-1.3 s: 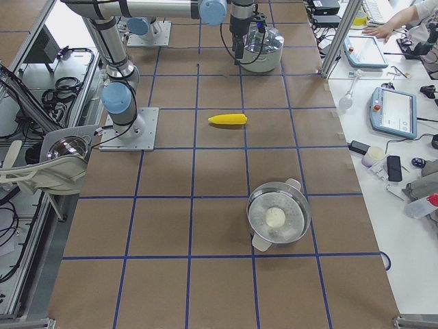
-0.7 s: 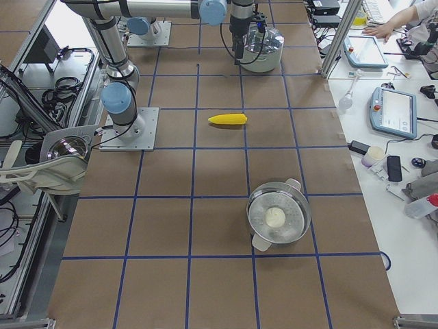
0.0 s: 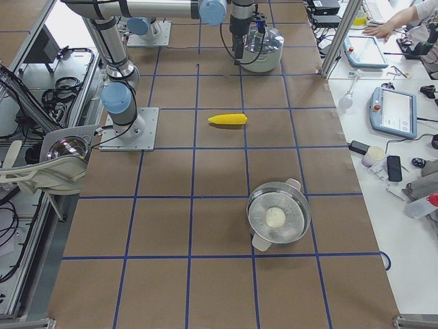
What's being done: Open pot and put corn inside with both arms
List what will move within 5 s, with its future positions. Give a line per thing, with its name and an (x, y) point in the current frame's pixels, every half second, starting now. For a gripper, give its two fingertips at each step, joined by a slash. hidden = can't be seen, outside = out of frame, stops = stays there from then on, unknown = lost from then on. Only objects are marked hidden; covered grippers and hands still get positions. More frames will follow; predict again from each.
yellow corn cob: (228, 119) (228, 119) (228, 119) (228, 119) (228, 119) (228, 119) (228, 119) (228, 119) (228, 118) (228, 117) (235, 106)
glass pot lid: (261, 38) (261, 38) (261, 38) (261, 38) (261, 38) (261, 38) (261, 38) (261, 38) (264, 30) (267, 18) (266, 10)
left gripper: (237, 63)/(238, 58) (236, 62)/(237, 57) (235, 61)/(236, 56) (237, 69)/(238, 63) (239, 76)/(240, 71) (239, 88)/(241, 82) (234, 107)/(235, 101) (229, 119)/(230, 113) (230, 122)/(230, 116) (231, 121)/(232, 115) (237, 111)/(238, 105)
right gripper: outside outside outside outside outside outside (267, 30)/(267, 25) (264, 36)/(265, 32) (265, 28)/(266, 24) (268, 15)/(268, 11) (268, 7)/(268, 3)

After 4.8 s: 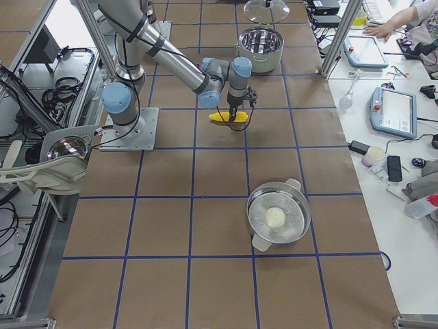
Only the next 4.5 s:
yellow corn cob: (229, 117) (243, 92) (257, 68) (264, 53) (264, 49) (264, 44) (264, 42) (262, 44) (261, 47) (260, 49)
glass pot lid: (266, 10) hidden hidden hidden hidden hidden (235, 25) stops
left gripper: (231, 121)/(232, 115) (246, 97)/(246, 91) (260, 73)/(260, 67) (268, 57)/(268, 51) (268, 52)/(268, 46) (268, 47)/(268, 41) (265, 45)/(266, 39) (258, 49)/(258, 44) (250, 54)/(251, 48) (244, 57)/(245, 51)

